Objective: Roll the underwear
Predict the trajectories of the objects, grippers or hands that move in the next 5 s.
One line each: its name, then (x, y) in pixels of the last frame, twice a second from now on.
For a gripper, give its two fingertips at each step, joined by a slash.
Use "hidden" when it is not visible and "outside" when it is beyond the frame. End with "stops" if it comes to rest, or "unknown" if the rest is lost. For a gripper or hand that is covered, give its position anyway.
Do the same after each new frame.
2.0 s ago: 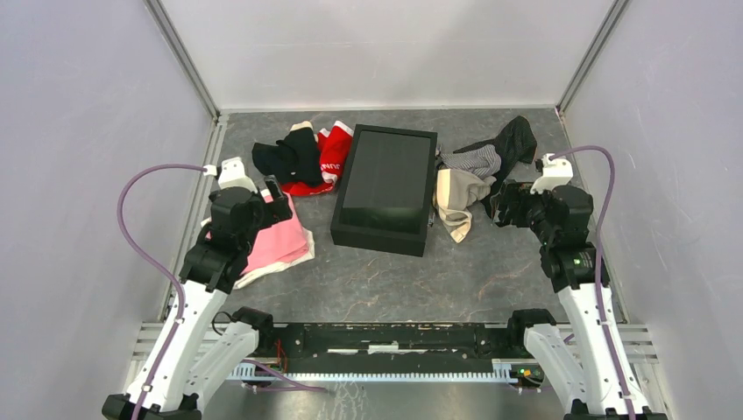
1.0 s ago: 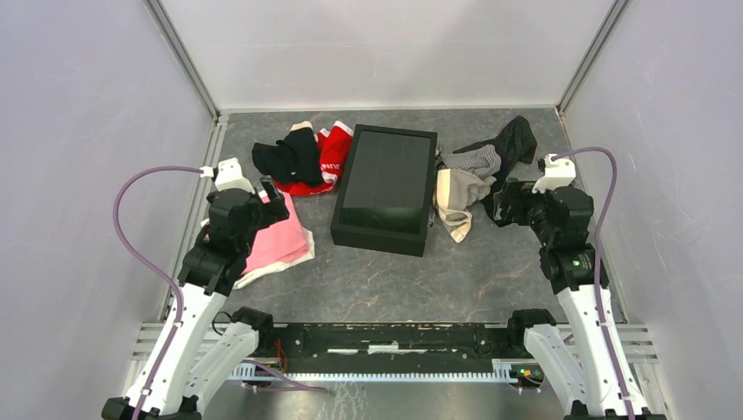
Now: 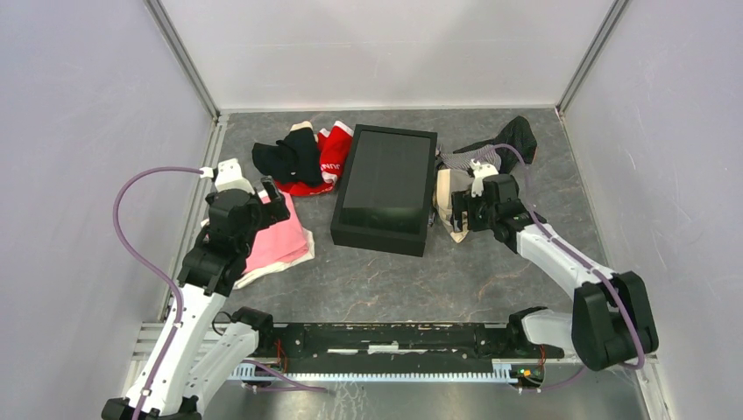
grey underwear with cream waistband: (460, 200) (460, 199) (460, 197) (480, 206) (481, 224) (471, 247) (468, 255) stops
robot's left gripper: (247, 206)/(281, 196) (249, 206)/(282, 197) (257, 208)/(291, 199) (286, 212)/(318, 208) (304, 224)/(334, 220) (305, 226)/(335, 222) (308, 224)/(337, 220) (315, 219)/(345, 217) (361, 222)/(391, 228) (421, 210)/(443, 217) (432, 216)/(445, 220)
robot's right gripper: (453, 220)/(479, 215) (459, 215)/(473, 213) (469, 208)/(469, 208) (492, 202)/(492, 202) (528, 186)/(528, 186) (484, 240)/(502, 238) (458, 222)/(479, 219) (478, 208)/(505, 203) (467, 232)/(490, 232) (475, 229)/(497, 234) (486, 227)/(507, 232)

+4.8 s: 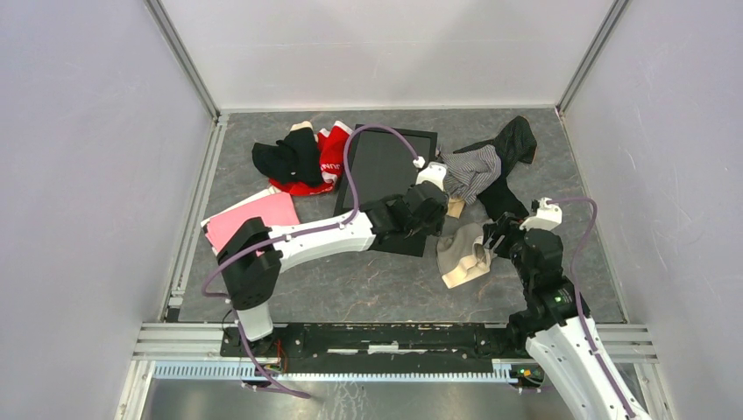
black case with glass lid: (384, 189) (384, 189) (384, 189) (384, 189) (384, 186) (384, 186) (384, 187) (383, 186) (381, 184) (375, 183) (369, 181)
robot's left gripper: (429, 216)/(444, 220) (433, 218)/(443, 221) (432, 217)/(439, 219) (434, 217)/(434, 217) (429, 197)/(429, 197) (410, 187)/(410, 187) (392, 177)/(392, 177) (386, 174)/(386, 174) (356, 173)/(386, 174) (301, 188)/(334, 187) (276, 195)/(310, 193)
robot's right gripper: (485, 225)/(506, 230) (490, 226)/(511, 231) (490, 227)/(511, 231) (491, 227)/(511, 231) (476, 226)/(497, 228) (438, 215)/(450, 216) (399, 186)/(407, 187) (383, 175)/(391, 176) (379, 171)/(387, 171) (351, 156)/(359, 155) (323, 163)/(331, 162)

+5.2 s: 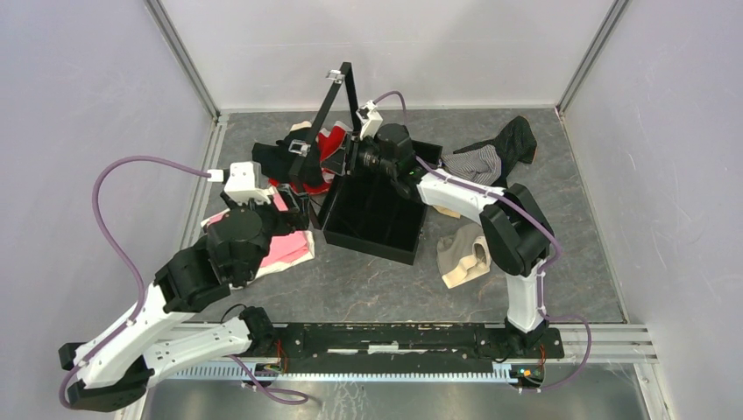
black case with glass lid: (367, 181) (367, 181) (367, 181) (367, 181) (368, 180) (383, 154) (431, 122) (457, 107) stops
striped underwear: (470, 172) (470, 172) (470, 172) (470, 172) (470, 172) (480, 172) (507, 185) (520, 192) (520, 192) (518, 199) (515, 211)
long black garment: (504, 165) (504, 165) (504, 165) (504, 165) (504, 165) (517, 166) (547, 187) (562, 199) (562, 200) stops
tan garment: (447, 198) (447, 198) (447, 198) (447, 198) (447, 198) (452, 195) (476, 197) (488, 199) (488, 200) (485, 206) (478, 216)
robot's left gripper: (274, 196)/(308, 194) (286, 212)/(319, 212) (279, 218)/(312, 217) (277, 219)/(311, 218) (275, 219)/(309, 217) (277, 219)/(311, 218) stops
robot's right gripper: (322, 163)/(330, 162) (357, 162)/(371, 154) (387, 192)/(397, 178) (386, 197)/(391, 188) (388, 192)/(389, 191) (402, 168)/(403, 167) (445, 145)/(445, 145) (462, 136)/(467, 137) (476, 127)/(501, 130) (517, 182)/(544, 192) (504, 216)/(510, 218)

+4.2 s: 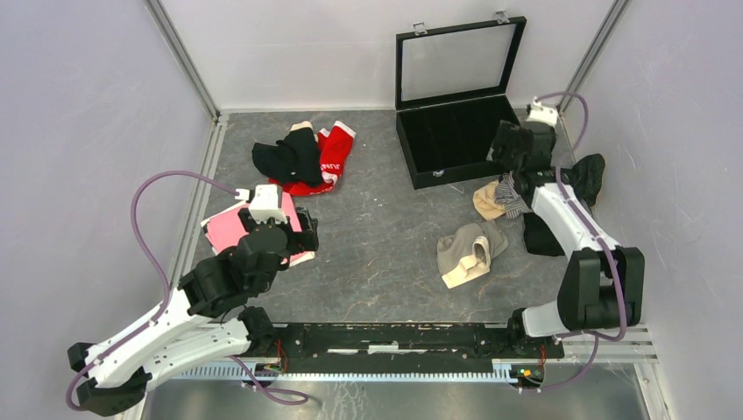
grey underwear with cream waistband: (470, 254) (465, 262) (460, 270) (457, 274) (457, 274) (457, 274) (456, 273) (451, 268) (444, 260) (423, 260) (401, 260)
striped underwear: (520, 193) (517, 205) (513, 217) stops
tan garment: (489, 201) (482, 211) (475, 221) stops
robot's left gripper: (281, 220)/(316, 219) (280, 220)/(315, 219) (280, 220)/(315, 219) (297, 225)/(331, 227) (330, 242)/(360, 245) (364, 255)/(389, 257) (408, 274)/(428, 279) (432, 285)/(434, 285) (420, 262)/(420, 262) (381, 235)/(381, 235) (358, 239)/(358, 239)
robot's right gripper: (499, 147)/(529, 155) (510, 200)/(526, 206) (503, 229)/(511, 233) (492, 203)/(519, 205) (459, 257)/(481, 250) (468, 267)/(471, 266) (474, 263)/(474, 263) (474, 265)/(474, 265) (462, 249)/(462, 249) (453, 236)/(453, 236) (448, 239)/(448, 239)

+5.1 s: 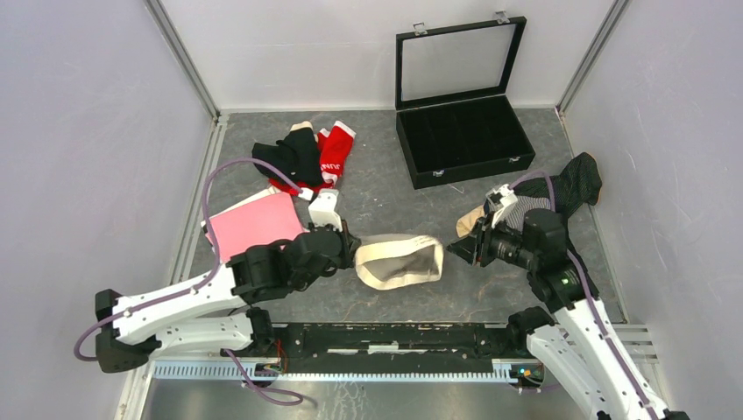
grey underwear with cream waistband: (398, 260) (387, 261) (375, 262) (374, 262) (373, 262) (388, 236) (422, 207) (473, 212) (488, 227) stops
robot's left gripper: (359, 240)/(359, 240) (349, 245)/(349, 245) (331, 254)/(331, 254) (325, 256)/(325, 256) (323, 251)/(323, 251) (325, 228)/(325, 228) (380, 192)/(380, 192) (440, 188)/(460, 193) (326, 143)/(352, 136) (322, 154)/(342, 150) (331, 154)/(331, 154)
robot's right gripper: (446, 245)/(451, 243) (445, 261)/(465, 253) (425, 281)/(441, 274) (409, 272)/(423, 267) (406, 261)/(406, 261) (418, 228)/(418, 228) (469, 184)/(469, 184) (512, 188)/(536, 191) (472, 202)/(496, 198) (460, 212)/(482, 205) (463, 217)/(485, 210)

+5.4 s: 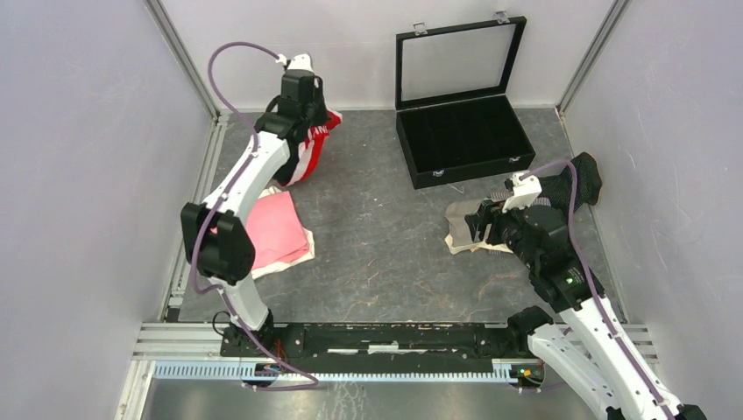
red underwear with white trim: (310, 146) (357, 164) (402, 258) (402, 263) (402, 263) (402, 263) (401, 263) (399, 263) (399, 250) (401, 204) (374, 219)
black underwear with cream waistband: (284, 150) (307, 161) stops
robot's left gripper: (324, 111)/(324, 111) (358, 131)/(358, 131) (374, 223)/(395, 228) (359, 234)/(382, 238) (364, 247)/(387, 251) (419, 240)/(440, 252) (424, 235)/(437, 244) (423, 237)/(423, 237) (409, 202)/(409, 202) (386, 160)/(386, 160) (376, 151)/(376, 151)
robot's right gripper: (467, 215)/(489, 211) (466, 216)/(490, 211) (461, 222)/(488, 217) (448, 237)/(473, 231) (445, 240)/(469, 237) (485, 215)/(514, 217) (489, 216)/(520, 217) (489, 218)/(519, 219) (459, 238)/(484, 236) (438, 244)/(460, 240) (418, 243)/(435, 231)

